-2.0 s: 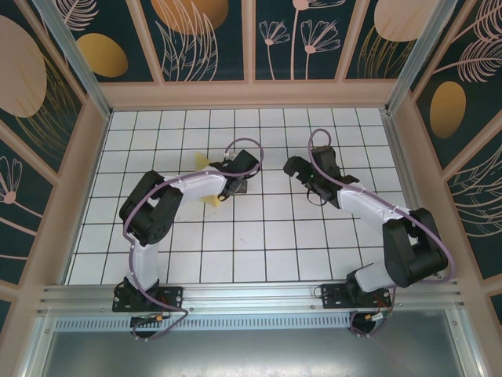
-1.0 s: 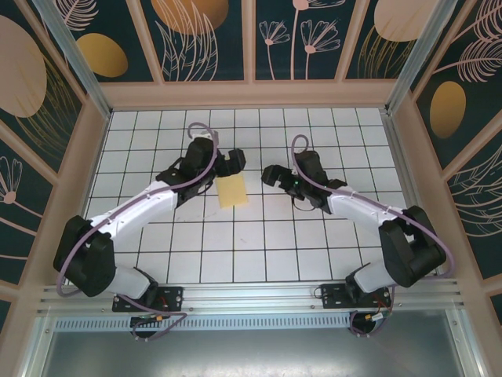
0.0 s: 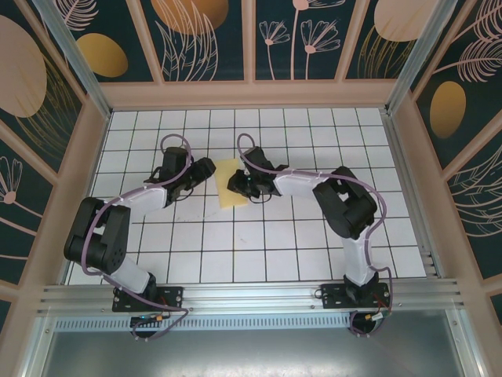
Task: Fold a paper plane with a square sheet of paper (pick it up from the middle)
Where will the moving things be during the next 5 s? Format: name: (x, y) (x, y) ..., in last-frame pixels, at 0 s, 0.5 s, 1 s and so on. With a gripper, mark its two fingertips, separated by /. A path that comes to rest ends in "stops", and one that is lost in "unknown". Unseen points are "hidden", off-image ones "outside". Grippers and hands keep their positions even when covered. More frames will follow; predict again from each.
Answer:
yellow sheet of paper: (231, 183) (241, 190) (248, 192) stops
robot's left gripper: (200, 175)/(212, 166) (206, 175)/(218, 168) (232, 184)/(240, 180) (237, 195)/(241, 192) (234, 196)/(239, 193) (234, 196)/(240, 193) (234, 196)/(240, 193) (234, 196)/(239, 194) (234, 196)/(239, 194) (233, 183)/(239, 180) (226, 186)/(230, 184)
robot's right gripper: (230, 188)/(234, 190) (236, 198)/(240, 198) (256, 197)/(264, 199) (267, 195)/(278, 200) (265, 201)/(275, 207) (263, 201)/(273, 206) (257, 198)/(268, 203) (258, 199)/(266, 203) (262, 199)/(264, 200) stops

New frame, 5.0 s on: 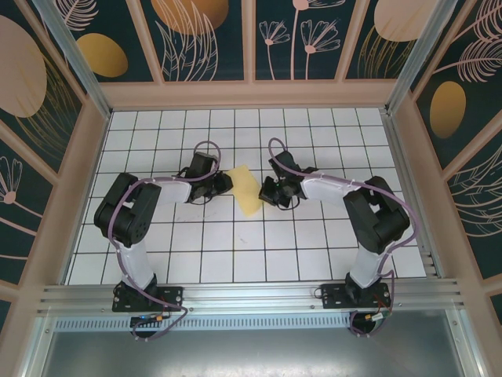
robot's right gripper: (262, 199)/(263, 199) (252, 193)/(253, 194) (246, 191)/(247, 191) (244, 189)/(245, 190) (243, 191)/(243, 191) (242, 192)/(243, 192) (242, 191)/(242, 191) (241, 192)/(242, 192) (240, 191)/(243, 192) (237, 189)/(243, 192) (236, 188)/(243, 192)

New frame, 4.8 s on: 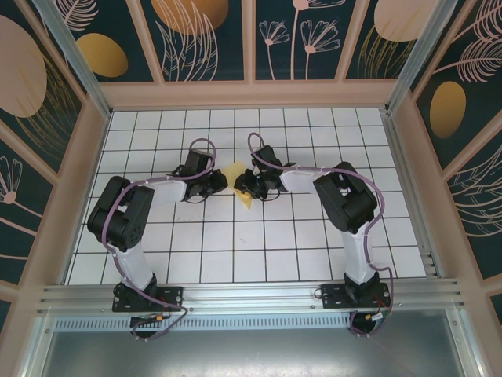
robot's left gripper: (223, 184)/(225, 183) (226, 184)/(228, 184) (234, 186)/(235, 186) (235, 192)/(236, 192) stops
robot's right gripper: (237, 189)/(243, 192) (240, 191)/(243, 192) (242, 192)/(243, 192) (242, 192)/(243, 192) (242, 192)/(243, 192) (247, 198)/(247, 199) (248, 202)/(248, 203) (249, 207)/(249, 207) (249, 208)/(249, 208) (251, 201)/(252, 201) (249, 190)/(250, 191)

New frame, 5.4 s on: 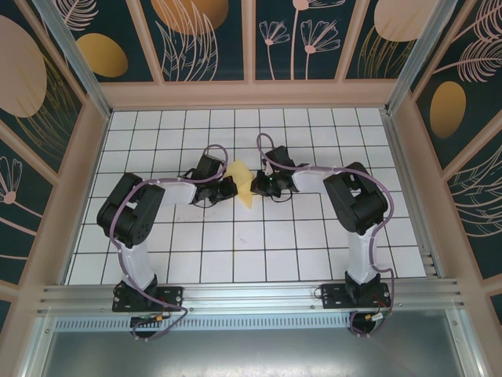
robot's right gripper: (252, 190)/(253, 190) (252, 190)/(252, 190) (251, 190)/(252, 190) (249, 193)/(250, 193) (246, 199)/(246, 199) (246, 196)/(246, 196) (246, 195)/(246, 195) (246, 195)/(246, 195) (246, 194)/(246, 195) (246, 194)/(246, 194) (254, 185)/(254, 186)

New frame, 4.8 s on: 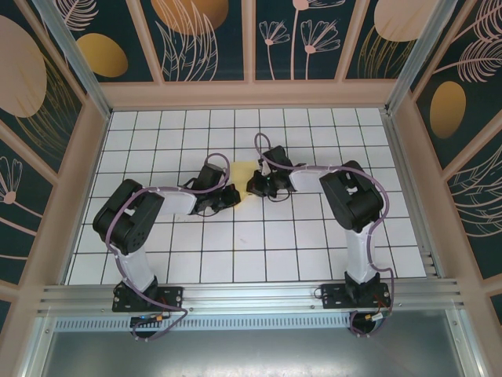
yellow sheet of paper: (243, 181) (243, 181) (243, 181) (243, 181) (244, 181) (244, 181) (244, 181) (244, 181) (243, 181) (249, 182) (257, 183)
robot's left gripper: (238, 200)/(238, 199) (238, 200)/(238, 199) (232, 196)/(237, 194) (230, 190)/(236, 188) (226, 189)/(231, 188) (225, 190)/(230, 189) (225, 190)/(230, 188) (225, 190)/(230, 188) (225, 189)/(231, 188) (212, 170)/(233, 166) (214, 174)/(236, 174)
robot's right gripper: (248, 190)/(249, 191) (262, 177)/(262, 177) (257, 180)/(264, 184) (256, 181)/(263, 185) (251, 183)/(258, 187) (249, 182)/(256, 187) (249, 183)/(256, 188) (246, 183)/(252, 187) (247, 187)/(248, 188) (255, 173)/(256, 174) (263, 180)/(264, 180)

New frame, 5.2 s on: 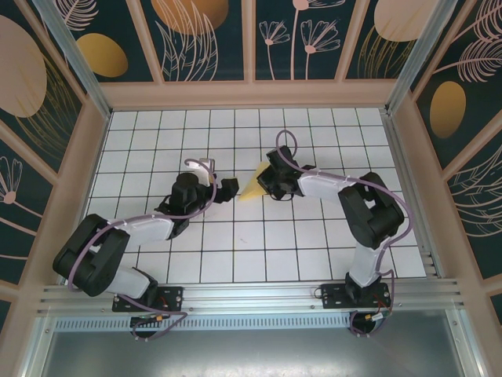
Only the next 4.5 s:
robot's left gripper: (216, 176)/(236, 179) (228, 182)/(241, 189) (236, 188)/(247, 199) (242, 183)/(251, 194) (245, 186)/(251, 193) (247, 188)/(249, 191) (247, 191)/(250, 193) stops
robot's right gripper: (262, 184)/(262, 185) (259, 189)/(260, 189) (257, 188)/(257, 189) (257, 188)/(257, 189) (257, 188)/(257, 189) (258, 179)/(264, 188) (271, 179)/(277, 185) (262, 181)/(266, 184) (260, 181)/(265, 184) (258, 183)/(263, 186)

